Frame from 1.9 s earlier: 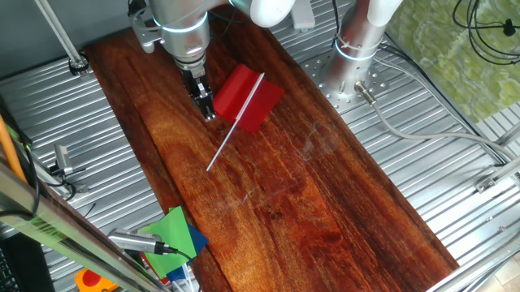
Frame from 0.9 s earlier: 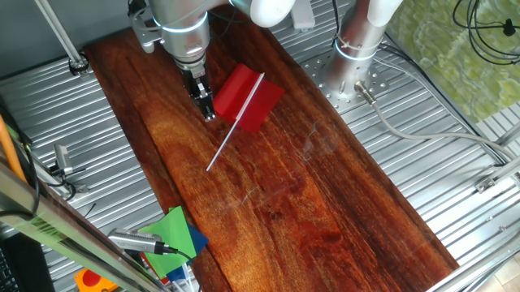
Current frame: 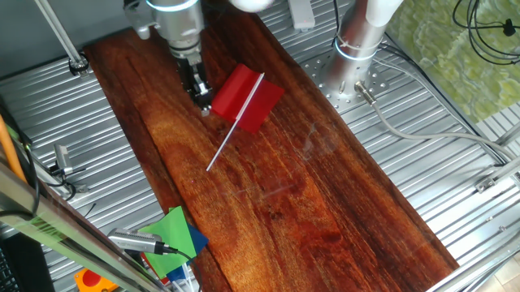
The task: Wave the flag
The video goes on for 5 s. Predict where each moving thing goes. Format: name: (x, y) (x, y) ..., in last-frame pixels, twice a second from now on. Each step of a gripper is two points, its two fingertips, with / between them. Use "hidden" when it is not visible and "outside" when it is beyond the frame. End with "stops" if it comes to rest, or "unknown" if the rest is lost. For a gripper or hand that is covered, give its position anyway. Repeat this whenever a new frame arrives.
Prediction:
gripper: (206, 114)/(196, 101) (199, 111)/(197, 109) (194, 109)/(194, 109) (185, 109)/(185, 109) (176, 113)/(176, 113) (172, 122)/(172, 122) (178, 134)/(178, 134) (187, 145)/(187, 145) (197, 150)/(197, 150) (202, 153)/(202, 153) (203, 155)/(203, 155)

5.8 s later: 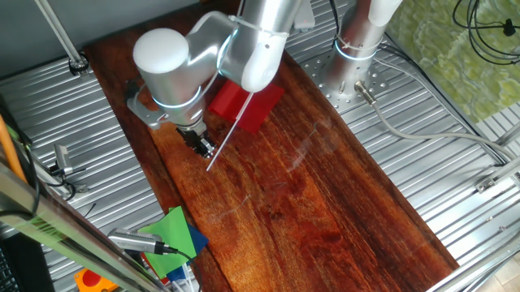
gripper: (205, 155)/(200, 151) (205, 157)/(200, 153) (209, 160)/(200, 152) (210, 161)/(201, 153) (211, 162)/(202, 154) (212, 164)/(204, 156) (211, 163)/(207, 159) stops

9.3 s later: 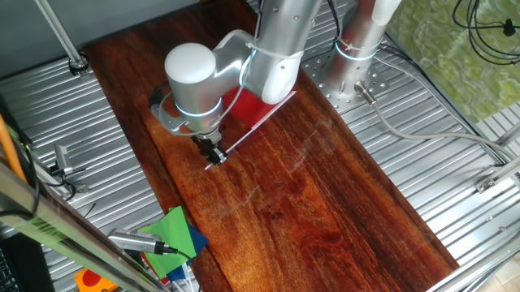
red flag on white stick: (255, 109) (248, 103) (240, 97) (234, 93) (237, 95) (249, 103) (258, 107) (245, 104) (232, 98) (228, 97) (228, 98)
gripper: (213, 163)/(213, 162) (207, 152)/(207, 152) (194, 137)/(194, 137) (175, 125)/(174, 125) (178, 134)/(178, 134) (187, 146)/(187, 146) (192, 152)/(191, 152) (184, 145)/(184, 145) (171, 135)/(171, 135) (172, 142)/(171, 142) (175, 148)/(174, 147)

